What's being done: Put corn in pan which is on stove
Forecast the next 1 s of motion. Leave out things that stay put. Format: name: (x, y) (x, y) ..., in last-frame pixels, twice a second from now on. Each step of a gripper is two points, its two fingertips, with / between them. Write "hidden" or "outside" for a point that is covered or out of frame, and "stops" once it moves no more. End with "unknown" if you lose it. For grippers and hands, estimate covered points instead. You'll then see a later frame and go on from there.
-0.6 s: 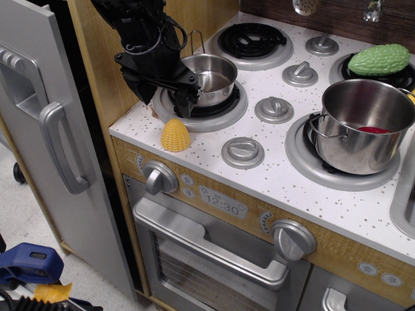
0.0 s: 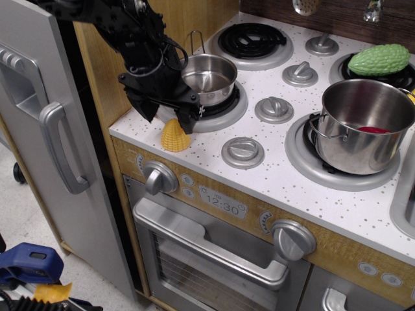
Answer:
black robot gripper: (150, 122)/(189, 134) (158, 138)/(191, 147) (160, 142)/(187, 149)

